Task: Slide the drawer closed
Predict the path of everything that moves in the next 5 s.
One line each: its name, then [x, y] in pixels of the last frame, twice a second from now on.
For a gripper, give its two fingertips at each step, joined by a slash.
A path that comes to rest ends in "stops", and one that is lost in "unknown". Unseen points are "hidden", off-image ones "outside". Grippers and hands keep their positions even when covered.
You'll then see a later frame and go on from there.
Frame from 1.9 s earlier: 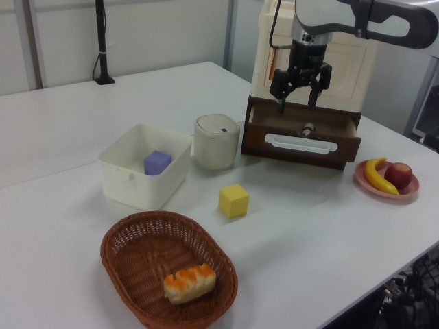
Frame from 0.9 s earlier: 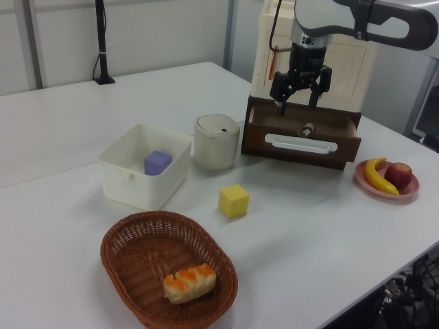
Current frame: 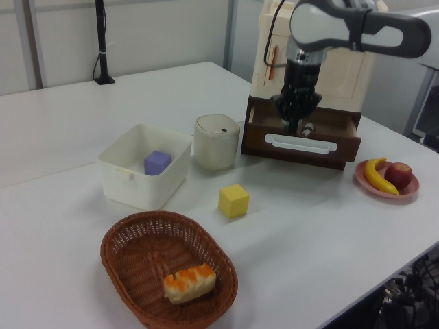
brown wooden drawer with white handle: [303, 134] [303, 134] [303, 134] [303, 134] [302, 132] [303, 127] [303, 122] [303, 119] [304, 116] stops
gripper: [293, 133]/[287, 134] [302, 151]/[302, 151] [303, 156]/[302, 156] [300, 152]/[299, 152] [297, 152]/[296, 152] [301, 144]/[301, 144] [307, 134]/[307, 134] [307, 132]/[307, 132] [311, 133]/[310, 133] [314, 134]/[314, 133] [314, 134]/[314, 133]

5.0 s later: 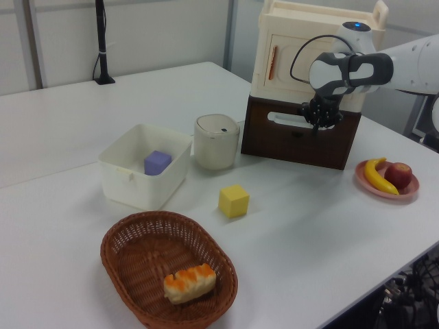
gripper: [314, 134]/[314, 133] [315, 134]/[315, 134] [308, 135]/[308, 135] [270, 129]/[269, 129] [279, 112]/[266, 115] [285, 93]/[259, 99] [286, 96]/[259, 102] [286, 96]/[259, 102] [287, 96]/[260, 102] [286, 97]/[259, 103] [284, 101]/[258, 107]

